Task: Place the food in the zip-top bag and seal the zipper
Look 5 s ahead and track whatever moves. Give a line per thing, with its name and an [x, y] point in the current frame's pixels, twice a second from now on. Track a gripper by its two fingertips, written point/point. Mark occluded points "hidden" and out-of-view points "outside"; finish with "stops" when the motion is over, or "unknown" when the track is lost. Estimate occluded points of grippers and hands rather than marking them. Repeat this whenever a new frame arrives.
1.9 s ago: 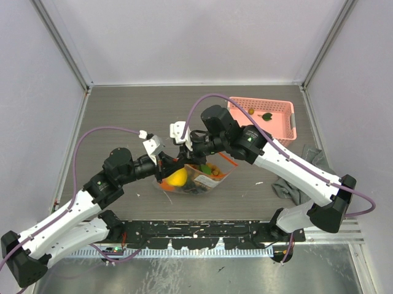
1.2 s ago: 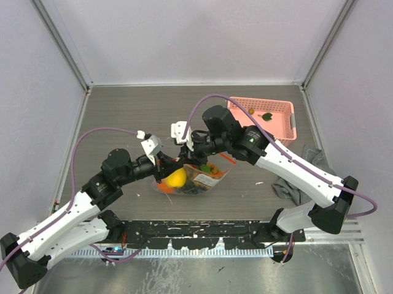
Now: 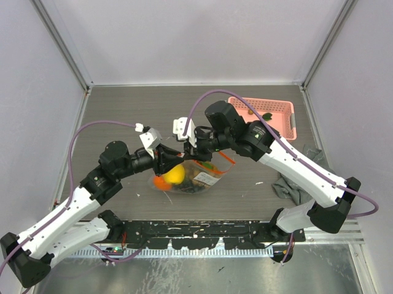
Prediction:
clear zip-top bag of fruit with orange zipper: [191, 175] [191, 174] [190, 174] [191, 173] [191, 172] [190, 171] [184, 170] stops
robot's left gripper: [181, 153]/[184, 158] [184, 157]/[184, 158] [178, 157]/[178, 158] [174, 155]/[178, 160] [177, 150]/[183, 158] [181, 155]/[181, 155] [179, 156]/[179, 157] [178, 158]/[178, 158] [178, 158]/[178, 158] [178, 158]/[178, 159] [175, 157]/[175, 158]
robot's right gripper: [183, 158]/[184, 155] [184, 157]/[184, 154] [191, 157]/[192, 155] [193, 156]/[193, 153] [191, 157]/[191, 154] [190, 157]/[191, 154] [204, 157]/[207, 151] [198, 156]/[199, 151] [192, 156]/[193, 154] [181, 165]/[181, 163] [189, 158]/[189, 158]

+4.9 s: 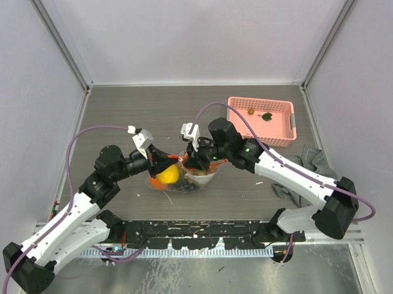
clear zip-top bag of fruit with orange zipper: [184, 173] [181, 172] [181, 172] [182, 172] [183, 172] [185, 171] [186, 170] [194, 168] [200, 168] stops
robot's left gripper: [177, 158]/[178, 158] [174, 156]/[174, 157] [174, 156]/[174, 157] [174, 156]/[174, 157] [174, 156]/[174, 157] [177, 154]/[180, 159] [178, 155]/[179, 156] [173, 154]/[174, 155] [158, 144]/[171, 157] [161, 142]/[174, 162] [174, 146]/[179, 164]
robot's right gripper: [184, 165]/[184, 165] [192, 154]/[193, 150] [183, 154]/[184, 145] [180, 156]/[180, 149] [180, 155]/[180, 154] [182, 156]/[182, 154] [183, 154]/[183, 152] [194, 152]/[194, 150] [196, 149]/[197, 147] [189, 154]/[190, 152] [186, 157]/[186, 155]

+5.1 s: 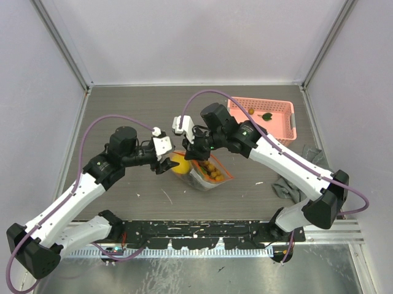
clear zip-top bag of fruit with orange zipper: [200, 170] [197, 170] [196, 169] [201, 166] [199, 167] [195, 170] [194, 173] [193, 174] stops
robot's left gripper: [175, 148]/[179, 163] [181, 158]/[181, 158] [176, 152]/[177, 153] [172, 152]/[173, 152] [166, 146]/[173, 159] [164, 140]/[175, 161] [172, 148]/[178, 164] [176, 160]/[176, 161] stops
robot's right gripper: [186, 157]/[186, 155] [184, 157]/[184, 156] [192, 152]/[192, 151] [205, 150]/[206, 148] [199, 147]/[200, 145] [186, 156]/[186, 154] [184, 162]/[184, 160] [189, 161]/[192, 152] [203, 160]/[203, 159] [195, 162]/[195, 162] [186, 162]/[186, 162]

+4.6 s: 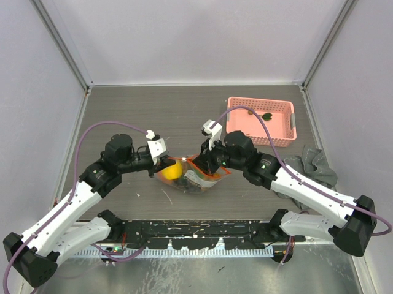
clear zip-top bag of fruit with orange zipper: [192, 174] [190, 172] [188, 171] [186, 170] [187, 170] [187, 170] [187, 170] [186, 170] [184, 170] [185, 167] [189, 159]
robot's left gripper: [175, 161]/[176, 162] [175, 161]/[175, 162] [175, 160]/[175, 161] [174, 160]/[175, 160] [174, 160]/[174, 160] [174, 160]/[174, 160] [174, 160]/[174, 160] [173, 160]/[174, 160] [173, 158]/[173, 159] [169, 154]/[170, 155] [168, 150]/[168, 150]
robot's right gripper: [193, 161]/[193, 161] [184, 164]/[184, 164] [184, 167]/[185, 166] [195, 163]/[197, 159] [189, 160]/[194, 147] [181, 162]/[182, 150] [179, 160]/[180, 153] [182, 159]/[182, 156] [196, 158]/[197, 156] [214, 154]/[215, 152] [228, 146]/[230, 144]

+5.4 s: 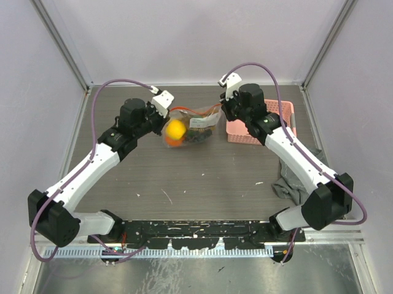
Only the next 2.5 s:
clear zip-top bag of fruit with orange zipper: [191, 126] [189, 139] [192, 152] [192, 168] [192, 171] [192, 171]
robot's left gripper: [170, 117]/[170, 118] [166, 148]/[167, 148] [158, 168]/[162, 169] [116, 164]/[135, 163] [108, 172]/[127, 168] [108, 172]/[127, 168]
robot's right gripper: [222, 107]/[224, 106] [221, 151]/[222, 150] [226, 165]/[228, 164] [244, 152]/[264, 149] [274, 152]/[297, 156] [275, 152]/[298, 157]

